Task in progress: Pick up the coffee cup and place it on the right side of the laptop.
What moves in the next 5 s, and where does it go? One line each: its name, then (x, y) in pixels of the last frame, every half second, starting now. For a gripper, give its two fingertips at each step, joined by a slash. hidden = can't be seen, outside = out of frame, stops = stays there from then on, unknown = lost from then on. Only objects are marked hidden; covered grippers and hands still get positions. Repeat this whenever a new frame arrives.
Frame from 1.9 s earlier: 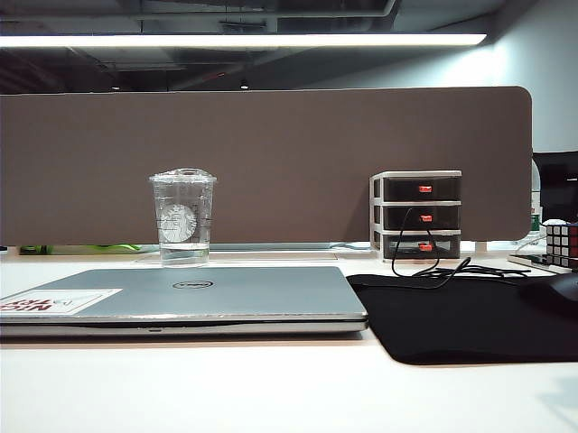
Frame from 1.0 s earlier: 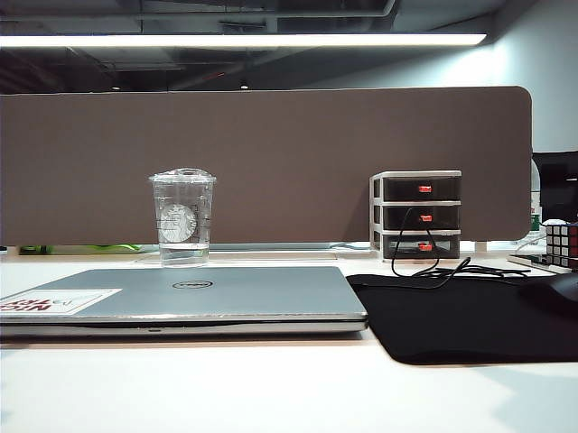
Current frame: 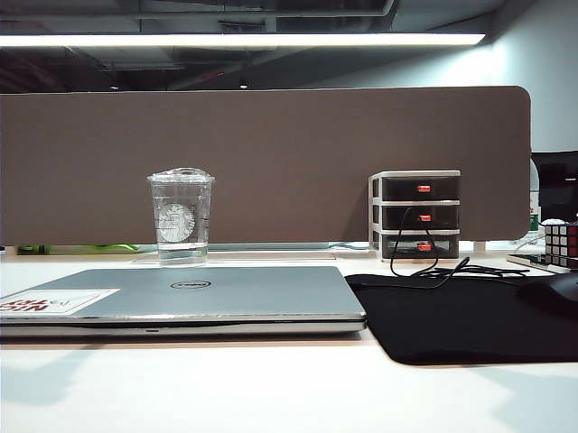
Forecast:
clear plastic lidded coffee cup: (183, 217) (183, 217) (183, 217) (183, 217) (183, 217) (183, 217) (183, 217) (188, 217) (193, 216) (208, 210) (246, 192)
robot's left gripper: outside (53, 87)/(105, 72) (111, 157)/(151, 150) (110, 203)/(146, 202) (132, 215)/(162, 217) (151, 226)/(175, 227) (164, 225)/(185, 226) (193, 230)/(214, 231) (202, 223)/(224, 226) (210, 220)/(228, 222) (245, 198)/(261, 199)

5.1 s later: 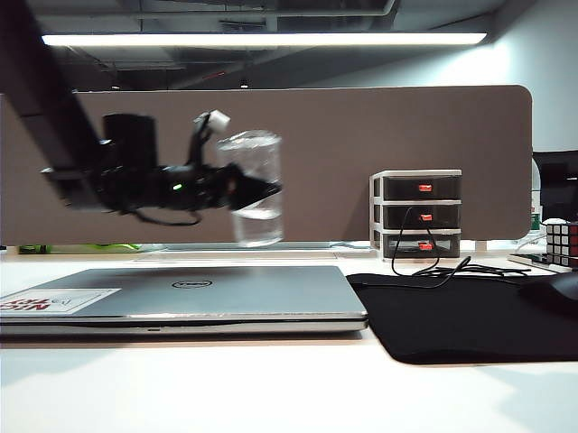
clear plastic lidded coffee cup: (254, 189) (378, 163) (442, 179) (454, 216) (458, 224) (452, 224) stops
robot's left gripper: (265, 187)/(280, 187) (395, 156)/(414, 152) (468, 173)/(493, 167) (475, 223)/(500, 223) (474, 223)/(507, 224) (444, 220)/(458, 219) (369, 217)/(360, 212) (302, 203)/(302, 203) (227, 173)/(227, 173) (141, 148)/(142, 147) (50, 136)/(52, 135)

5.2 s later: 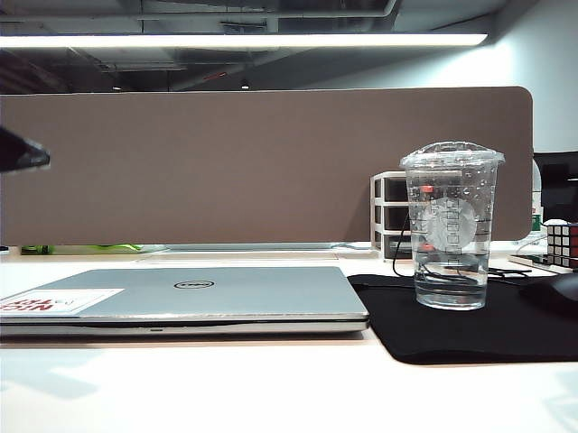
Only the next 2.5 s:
robot's left gripper: (44, 151)/(46, 150) outside/(1, 116) outside outside outside outside

